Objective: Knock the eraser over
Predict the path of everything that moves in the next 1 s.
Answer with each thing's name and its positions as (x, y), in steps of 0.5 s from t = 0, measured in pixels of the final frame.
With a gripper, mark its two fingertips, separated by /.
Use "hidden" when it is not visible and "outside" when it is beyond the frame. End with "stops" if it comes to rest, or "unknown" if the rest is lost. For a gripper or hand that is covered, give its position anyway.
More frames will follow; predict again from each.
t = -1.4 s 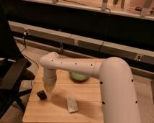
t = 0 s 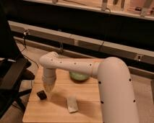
black eraser: (42, 95) (41, 95) (35, 99)
robot's right gripper: (49, 92)/(48, 92) (46, 92)/(44, 92) (44, 94)/(41, 93)

